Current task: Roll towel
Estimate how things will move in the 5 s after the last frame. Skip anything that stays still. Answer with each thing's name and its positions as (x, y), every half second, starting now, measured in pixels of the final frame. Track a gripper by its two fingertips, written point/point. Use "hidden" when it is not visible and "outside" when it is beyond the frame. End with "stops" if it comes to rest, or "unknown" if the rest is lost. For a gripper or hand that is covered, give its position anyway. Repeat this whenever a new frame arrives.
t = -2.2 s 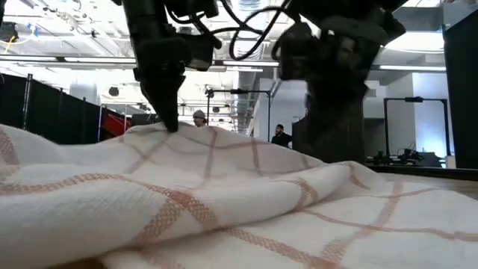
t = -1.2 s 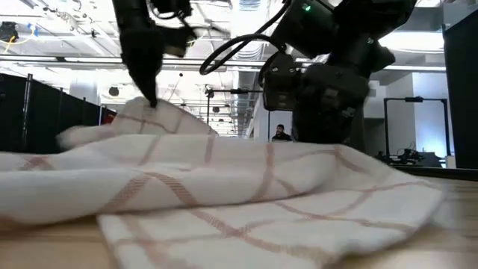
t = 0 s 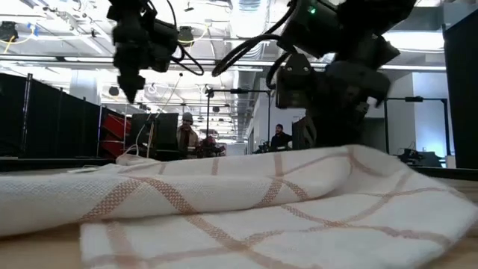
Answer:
white towel with red checks: (243, 206) (245, 208) (247, 210) (247, 211) (246, 211) (245, 211) (242, 212) (238, 214) (240, 215) stops
robot's left gripper: (133, 102)/(133, 95) (139, 130)/(137, 122) (104, 179)/(104, 172) (62, 185)/(57, 176) (85, 149)/(85, 140) (123, 159)/(126, 153) (135, 164)/(138, 160) (117, 178)/(118, 177) (116, 178)/(118, 177) (139, 135)/(140, 128) (144, 105)/(145, 95)
robot's right gripper: (305, 188)/(305, 188) (271, 158)/(271, 158) (286, 173)/(286, 173) (302, 180)/(302, 180) (288, 128)/(288, 128) (365, 145)/(365, 145) (338, 220)/(338, 220) outside outside outside (316, 115)/(315, 117)

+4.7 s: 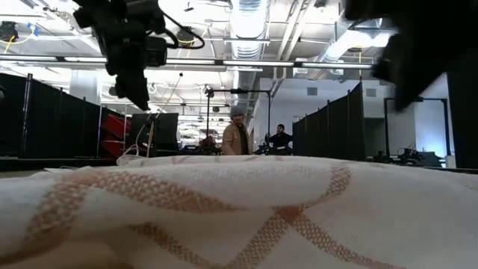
robot's left gripper: (146, 108)/(146, 101) (149, 106)/(149, 97) (168, 140)/(167, 136) (165, 134)/(166, 132) (150, 141)/(151, 140) (139, 161)/(140, 162) (140, 164)/(141, 164) (135, 163)/(135, 163) (127, 162)/(129, 161) stops
robot's right gripper: (389, 126)/(389, 126) (295, 110)/(295, 113) (288, 131)/(290, 131) (294, 164)/(293, 163) (290, 167)/(290, 166) (290, 167)/(290, 166) (291, 167)/(290, 167) (290, 169)/(290, 170) (289, 169)/(288, 169) (291, 169)/(290, 169) (293, 173)/(292, 174)

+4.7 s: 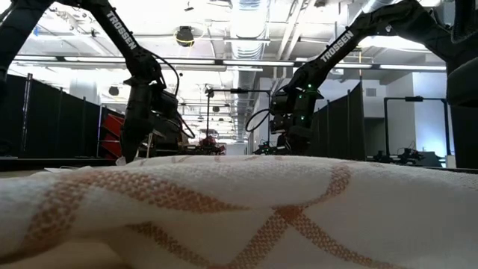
white towel with red checks: (243, 212) (238, 205) (233, 199) (233, 192) (235, 184) (236, 170) (236, 155) (233, 144) (229, 133) (230, 123) (236, 134)
robot's left gripper: (127, 163)/(128, 163) (127, 163)/(127, 163) (153, 137)/(153, 137) (159, 125)/(159, 125) (156, 114)/(156, 114) (151, 85)/(151, 85) (137, 51)/(137, 51) (83, 48)/(83, 48) (45, 16)/(45, 16) outside outside
robot's right gripper: (289, 169)/(288, 169) (294, 174)/(294, 174) (296, 155)/(296, 155) (303, 149)/(303, 149) (302, 124)/(302, 124) (320, 95)/(320, 95) (345, 78)/(345, 78) (369, 59)/(369, 59) (408, 28)/(408, 28) outside outside

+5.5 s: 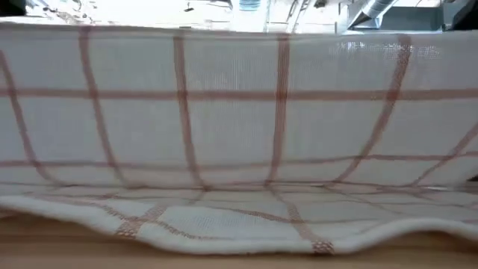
white towel with red checks: (239, 137) (239, 150) (239, 169) (239, 191) (239, 191) (236, 214) (236, 214) (235, 210) (231, 198) (228, 195) (227, 194)
robot's left gripper: outside outside outside outside outside outside outside outside outside outside (77, 9)/outside
robot's right gripper: outside outside outside outside outside outside outside/(461, 166) (425, 224)/(414, 221) (378, 218)/(372, 215) (398, 119)/(387, 128) (357, 9)/(348, 44)

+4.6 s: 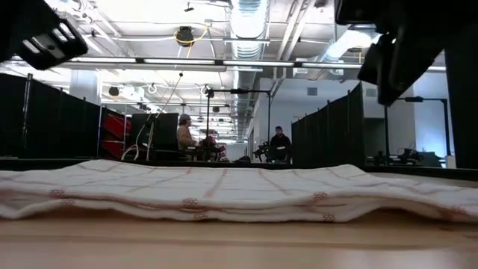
robot's right gripper: (385, 100)/(376, 112) outside/(365, 5) outside outside outside outside outside outside outside/(468, 215) outside/(466, 238) outside

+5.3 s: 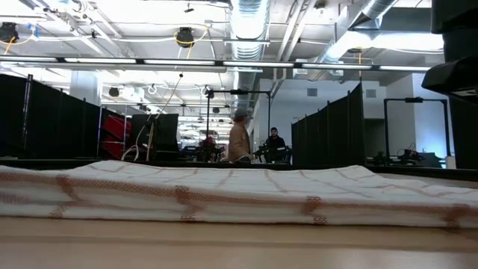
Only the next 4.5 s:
white towel with red checks: (227, 195) (229, 195) (230, 194) (232, 194) (235, 158) (238, 123) (238, 123) (238, 155) (236, 169) (234, 168)

